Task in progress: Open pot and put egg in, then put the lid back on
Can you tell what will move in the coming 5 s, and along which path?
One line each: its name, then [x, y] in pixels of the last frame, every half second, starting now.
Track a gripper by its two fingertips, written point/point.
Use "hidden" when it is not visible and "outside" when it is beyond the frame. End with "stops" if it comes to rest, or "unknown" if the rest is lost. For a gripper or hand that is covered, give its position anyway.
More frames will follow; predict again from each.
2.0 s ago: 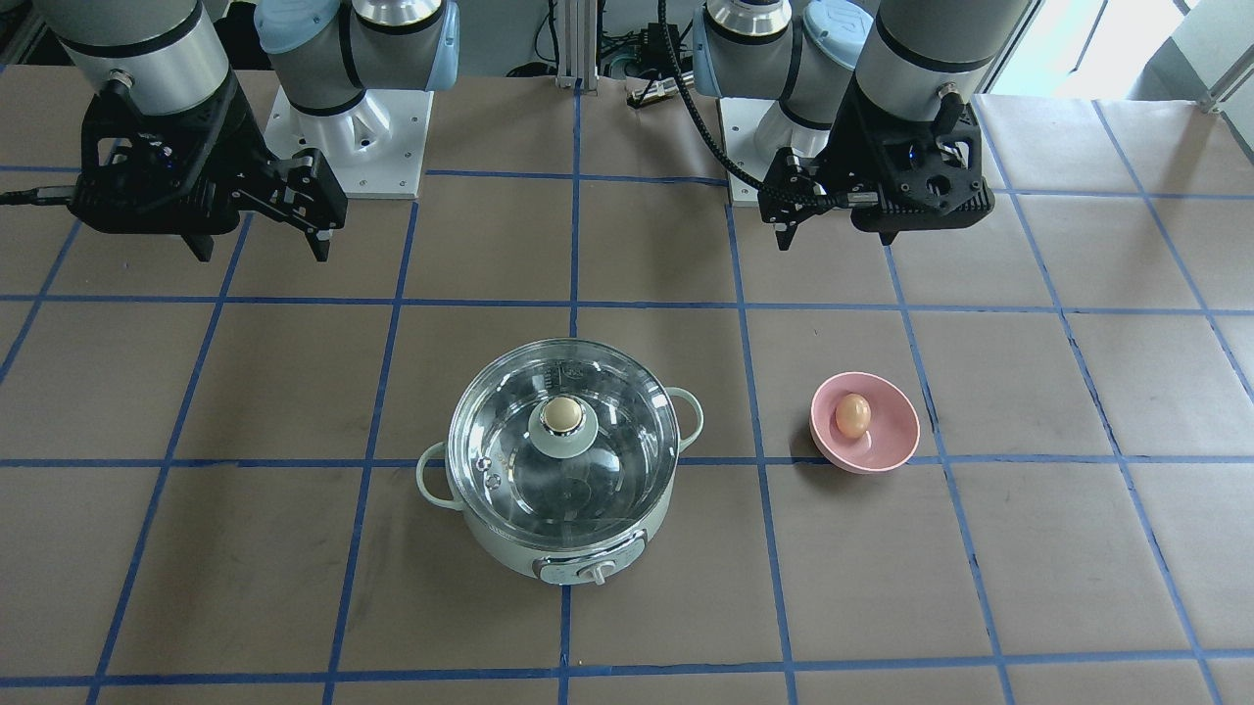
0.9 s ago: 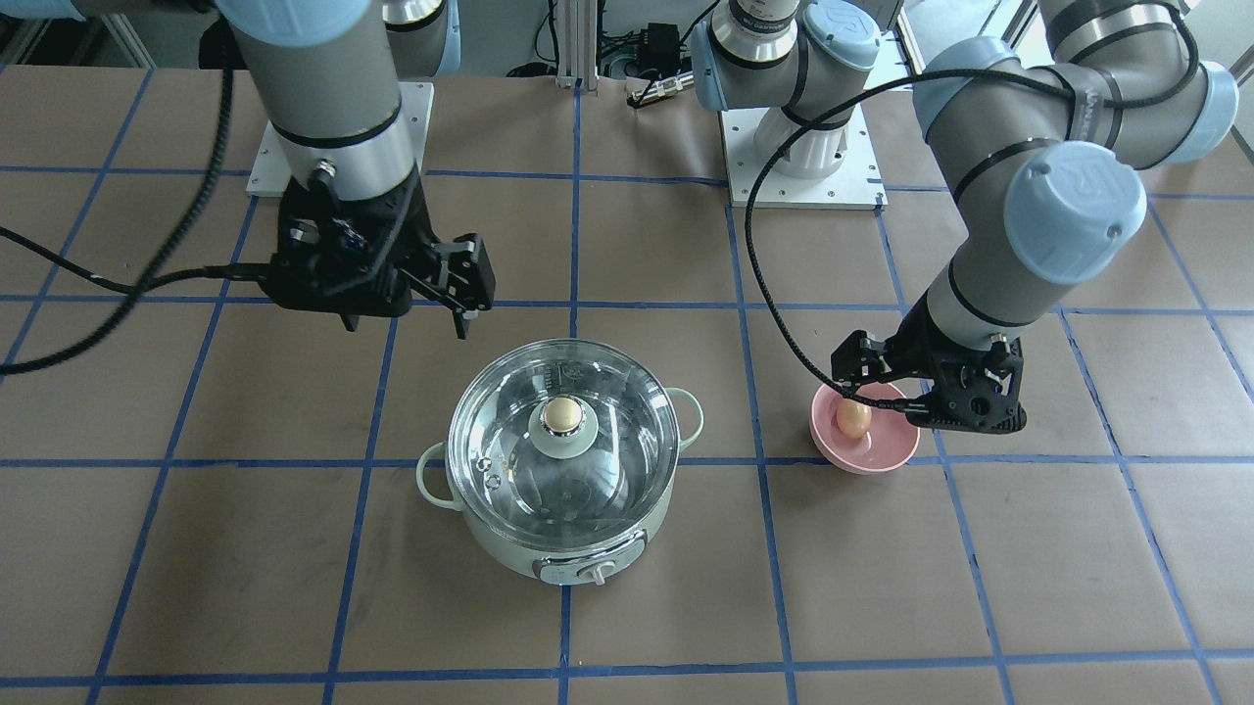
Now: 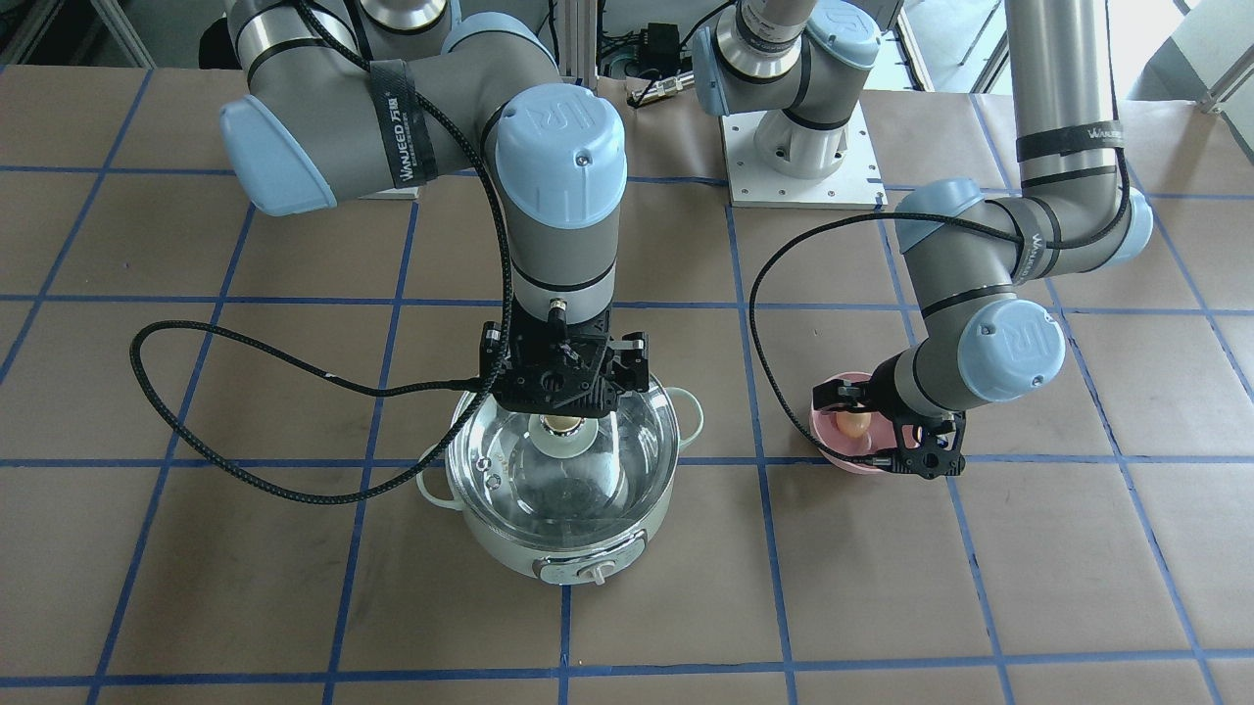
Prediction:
glass pot lid with knob: [562, 441] [562, 441] [562, 441] [562, 441] [551, 435] [530, 425] [444, 401] [340, 374] [268, 354] stops
brown egg: [852, 419] [850, 421] [849, 423] [860, 423] [862, 412] [856, 392] [766, 400] [654, 415] [574, 435] [568, 466] [553, 466]
robot's left gripper: [892, 410]/[826, 408] [880, 414]/[817, 412] [871, 416]/[823, 414] [865, 417]/[833, 415] [898, 403]/[864, 404] [875, 380]/[836, 382] [822, 375]/[781, 378] [674, 400]/[632, 405] [589, 420]/[549, 424] [584, 437]/[545, 441] [586, 438]/[545, 442]
robot's right gripper: [610, 410]/[522, 402] [610, 418]/[526, 413] [608, 432]/[526, 428] [602, 430]/[525, 426] [588, 430]/[542, 428] [564, 414]/[516, 411] [425, 347]/[368, 345] [301, 326]/[239, 325] [287, 326]/[225, 327] stops

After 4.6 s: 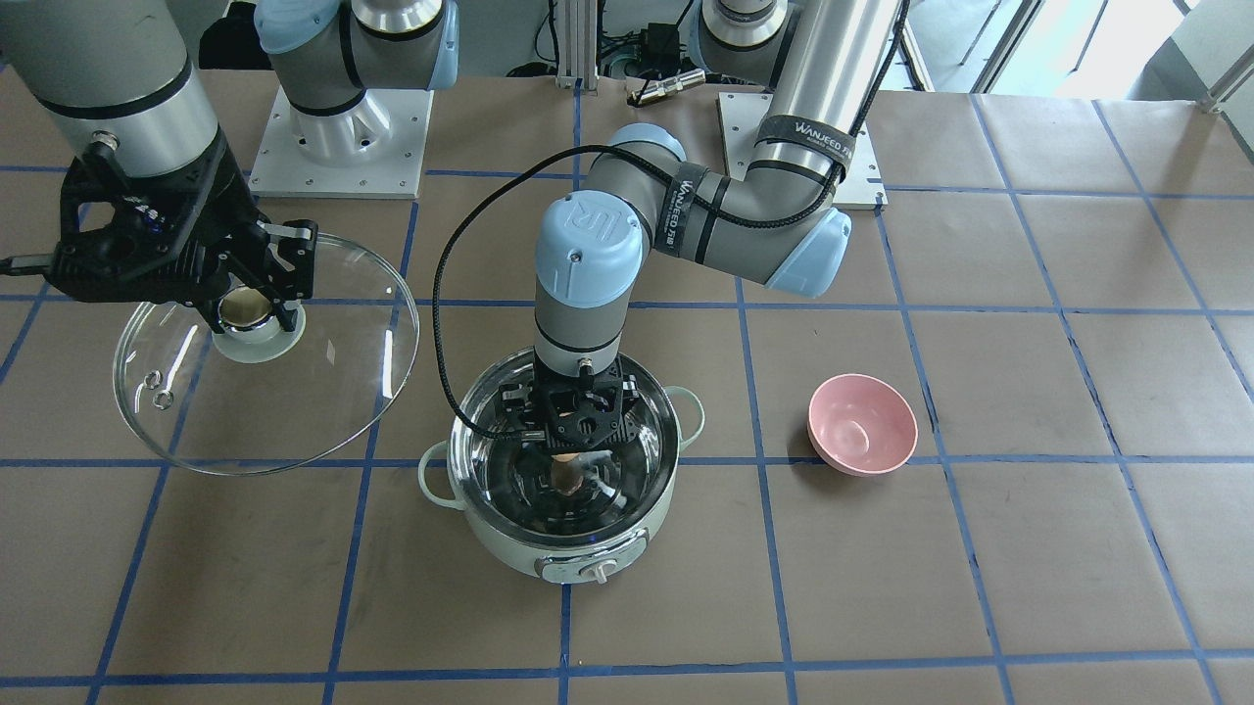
glass pot lid with knob: [266, 354] [262, 353] [257, 352] [275, 352] [334, 365] [428, 388] [522, 411] [566, 425] stops
brown egg: [566, 472] [551, 465] [535, 458] [512, 462] [502, 464] stops
robot's left gripper: [584, 437]/[545, 441] [587, 438]/[544, 442] [595, 429]/[535, 434] [630, 332]/[546, 335] [692, 253]/[601, 250] [824, 239]/[729, 233] [887, 243]/[793, 237] stops
robot's right gripper: [286, 326]/[224, 327] [277, 326]/[215, 327] [276, 326]/[214, 327] [282, 326]/[220, 326] [358, 341]/[299, 341] [485, 380]/[432, 377] [567, 398]/[518, 395] [594, 413]/[547, 410] stops

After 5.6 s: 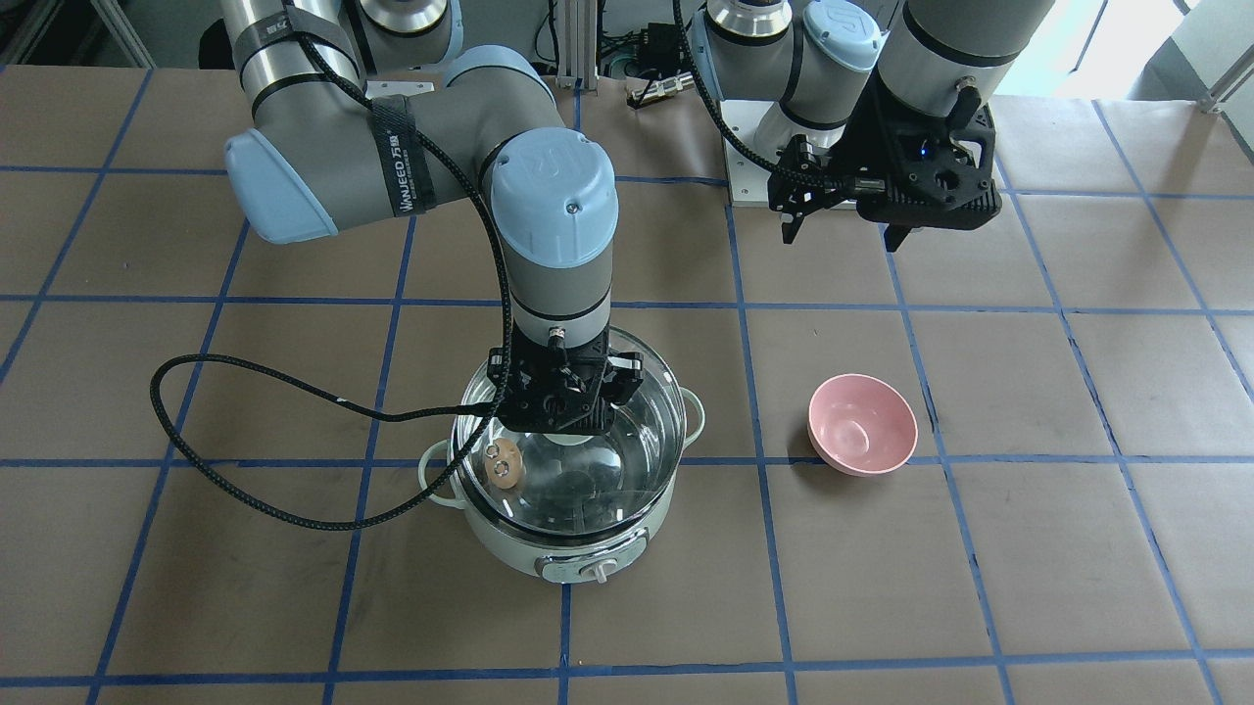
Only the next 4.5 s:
robot's right gripper: [592, 419]/[546, 417] [590, 425]/[544, 423] [582, 433]/[535, 431] [581, 434]/[535, 432] [583, 433]/[537, 430] [581, 430]/[535, 427] [581, 429]/[535, 426] [586, 424]/[517, 420] [540, 378]/[447, 370] [369, 303]/[261, 295]

